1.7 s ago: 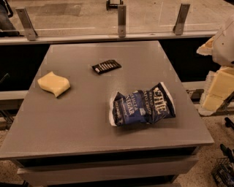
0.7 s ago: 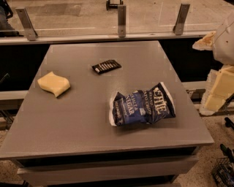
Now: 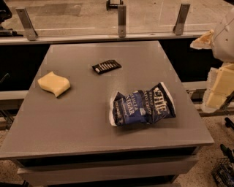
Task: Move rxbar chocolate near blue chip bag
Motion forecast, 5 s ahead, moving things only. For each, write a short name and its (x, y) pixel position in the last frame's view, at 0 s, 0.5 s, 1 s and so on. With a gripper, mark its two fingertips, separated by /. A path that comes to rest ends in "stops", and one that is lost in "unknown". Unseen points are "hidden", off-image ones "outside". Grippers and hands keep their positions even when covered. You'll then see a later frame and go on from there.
robot gripper with yellow fingers: (191, 46)/(207, 110) (178, 42)/(202, 107) (156, 41)/(189, 108) (138, 42)/(177, 111) (135, 45)/(173, 112) (122, 48)/(159, 106) (112, 48)/(145, 97) (108, 51)/(139, 96) (108, 47)/(135, 93) (107, 41)/(131, 89) (104, 39)/(129, 87)

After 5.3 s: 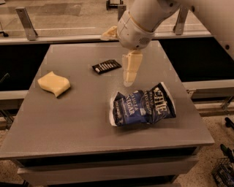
robot gripper with yellow fingers: (102, 38)/(127, 85) (96, 29)/(121, 78) (88, 27)/(115, 74) (84, 33)/(110, 74) (83, 39)/(109, 74) (85, 44)/(109, 74) (88, 46)/(113, 76) (90, 50)/(114, 78) (91, 55)/(114, 79) (92, 59)/(114, 80) (93, 64)/(113, 81)

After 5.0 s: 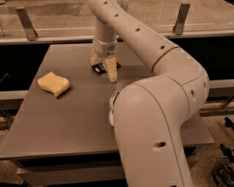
black rxbar chocolate bar: (106, 67) (107, 67) (109, 67) (110, 66) (115, 62) (120, 61) (126, 60) (130, 60) (132, 61) (133, 64) (132, 68)
robot gripper with yellow fingers: (93, 64)/(113, 81) (95, 66)/(110, 79) (97, 66)/(106, 76) (98, 65)/(108, 75) (103, 60)/(113, 70) (108, 59)/(118, 69) (114, 57)/(125, 68) (118, 57)/(130, 69) (121, 58)/(134, 70) (122, 61)/(136, 75) (121, 64)/(136, 79)

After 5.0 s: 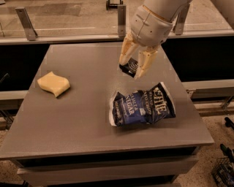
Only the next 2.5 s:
black rxbar chocolate bar: (132, 68) (127, 68) (120, 67) (107, 95) (103, 96) (102, 96)
blue chip bag: (142, 106) (142, 106) (142, 106) (137, 101) (133, 99) (133, 99)
robot gripper with yellow fingers: (121, 64)/(136, 79) (117, 64)/(132, 79) (110, 63)/(125, 77) (101, 56)/(136, 85) (99, 47)/(147, 87) (101, 44)/(150, 87)

